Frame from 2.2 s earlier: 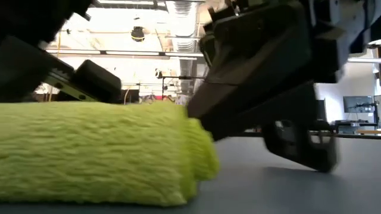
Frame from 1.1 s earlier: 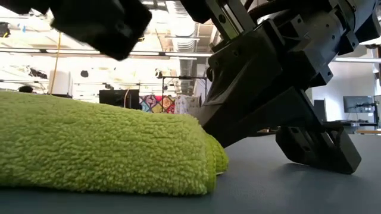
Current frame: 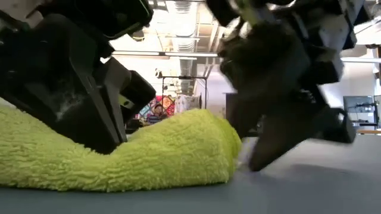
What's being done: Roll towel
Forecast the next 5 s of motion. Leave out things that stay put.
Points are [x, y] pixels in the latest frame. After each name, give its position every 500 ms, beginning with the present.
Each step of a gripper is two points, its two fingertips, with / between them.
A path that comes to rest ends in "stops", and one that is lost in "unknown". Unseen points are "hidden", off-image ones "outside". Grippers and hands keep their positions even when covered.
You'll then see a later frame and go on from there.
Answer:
green towel: [107, 153] [114, 144] [116, 140] [118, 140] [119, 142] [116, 143] [117, 143] [126, 139] stops
left gripper: [107, 159]/[125, 152] [125, 144]/[140, 139] [135, 135]/[150, 131] [144, 129]/[158, 122] [141, 122]/[153, 114] [88, 126]/[102, 120] [80, 137]/[93, 132] [116, 65]/[126, 63] [112, 103]/[121, 105] [84, 107]/[117, 114] [88, 126]/[115, 128]
right gripper: [233, 149]/[254, 169] [227, 74]/[237, 86] [202, 84]/[213, 95] [187, 126]/[201, 135] [185, 145]/[199, 149] [177, 142]/[191, 147] [183, 140]/[196, 145] [188, 140]/[199, 144] stops

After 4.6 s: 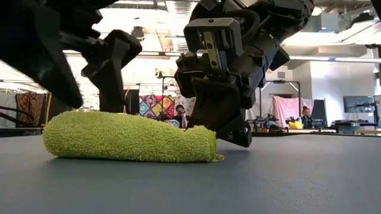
green towel: [127, 138] [129, 140] [131, 141] [137, 132] [129, 127] [106, 130] [102, 132] [98, 134] [88, 138] [79, 133] [69, 129]
left gripper: [78, 108]/[117, 115] [90, 131]/[114, 131] [102, 155]/[112, 146] [106, 129]/[113, 128] [95, 113]/[100, 116] [67, 113]/[73, 117] [60, 118]/[67, 120] [54, 122]/[61, 123] [46, 111]/[55, 115] [44, 114]/[52, 116] [36, 114]/[44, 114]
right gripper: [186, 139]/[198, 143] [187, 139]/[198, 143] [188, 140]/[199, 143] [211, 134]/[218, 138] [229, 136]/[234, 138] [230, 141]/[235, 140] [187, 107]/[193, 113] [145, 74]/[151, 87] [144, 140]/[158, 146] [113, 100]/[122, 107] [86, 73]/[92, 82]

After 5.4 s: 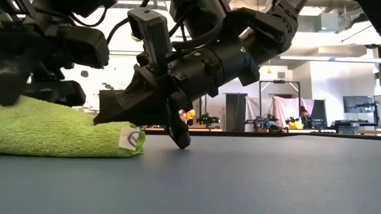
green towel: [60, 132] [60, 132] [67, 132] [76, 134] [76, 135] [65, 132] [52, 127] [42, 127] [38, 128] stops
left gripper: [5, 106]/[15, 105] [38, 36]/[56, 37] [68, 82]/[86, 84] [84, 128]/[100, 126] [85, 137]/[95, 132] [73, 133]/[81, 129] [55, 129]/[64, 126] [45, 127]/[57, 125] [30, 121]/[50, 119] [48, 103]/[65, 92] [71, 65]/[82, 63]
right gripper: [93, 121]/[100, 125] [93, 120]/[100, 124] [110, 113]/[116, 118] [143, 68]/[148, 75] [200, 17]/[205, 23] [233, 2]/[237, 6] [241, 2]/[245, 6] [248, 1]/[251, 5] [248, 1]/[251, 5] [253, 4]/[256, 5] [270, 22]/[273, 24]

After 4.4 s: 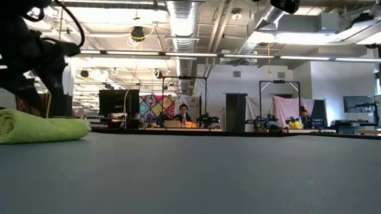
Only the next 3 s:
left gripper: [43, 111]/[61, 97] [66, 73]/[79, 68] [90, 35]/[96, 39] [102, 20]/[103, 28] [95, 40]/[95, 45] [90, 57]/[89, 59] [89, 66]/[88, 68]
right gripper: [250, 0]/[253, 1] [267, 18]/[269, 20] [284, 36]/[286, 39] [294, 51]/[295, 54] [294, 60]/[296, 63] [295, 67]/[296, 71] [295, 67]/[296, 71]

